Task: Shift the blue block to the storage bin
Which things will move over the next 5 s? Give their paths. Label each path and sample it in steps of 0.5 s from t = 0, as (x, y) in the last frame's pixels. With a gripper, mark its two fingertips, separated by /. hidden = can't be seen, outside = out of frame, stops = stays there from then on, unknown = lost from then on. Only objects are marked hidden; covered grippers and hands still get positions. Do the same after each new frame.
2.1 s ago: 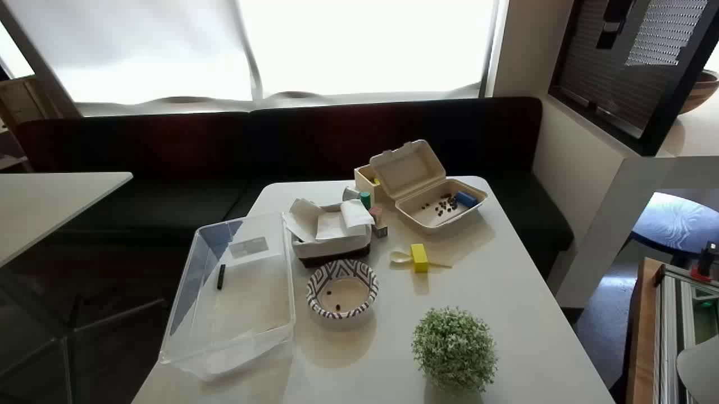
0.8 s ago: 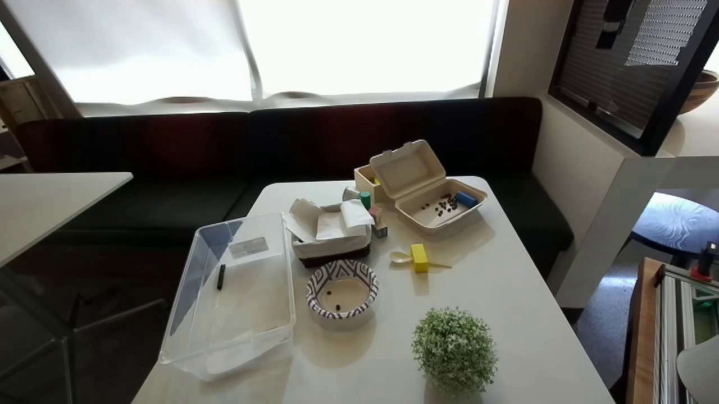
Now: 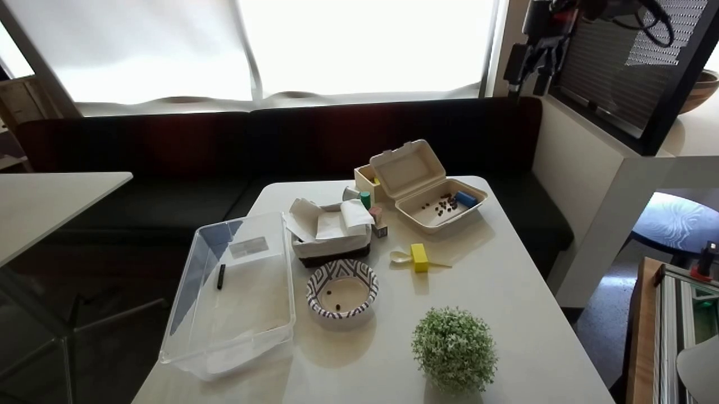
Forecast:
gripper: (538, 96)/(514, 105) (509, 140)/(485, 148) (495, 154)/(473, 164) (495, 153)/(473, 163) (487, 161)/(466, 172) (479, 176)/(462, 186) (472, 187)/(463, 193) (470, 192)/(462, 197) (470, 194)/(458, 201) stops

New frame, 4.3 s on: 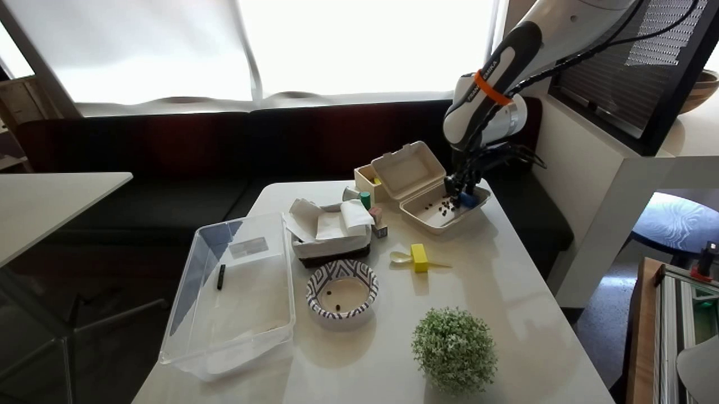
blue cylindrical block: (465, 200) (462, 193) (459, 187) (457, 179) (440, 180) (428, 186) (425, 186) (396, 181) (370, 189) (344, 199) (312, 209)
gripper: (468, 197)/(457, 204) (464, 197)/(457, 201) (463, 194)/(456, 198) (459, 178)/(452, 182) (442, 176)/(436, 181) (427, 187)/(421, 192) (425, 186)/(418, 191) (398, 181)/(391, 186) (390, 195)/(385, 201) (368, 207)/(366, 214) (310, 205)/(308, 214)

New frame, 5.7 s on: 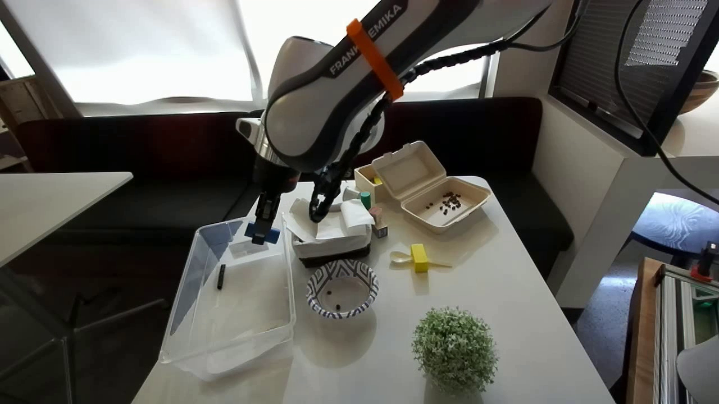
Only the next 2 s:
blue cylindrical block: (262, 233) (247, 246) (236, 285) (244, 282) (264, 276)
gripper: (261, 231)/(259, 241) (246, 240)/(244, 250) (262, 219)/(256, 243) (310, 175)/(298, 202) (391, 159)/(375, 181)

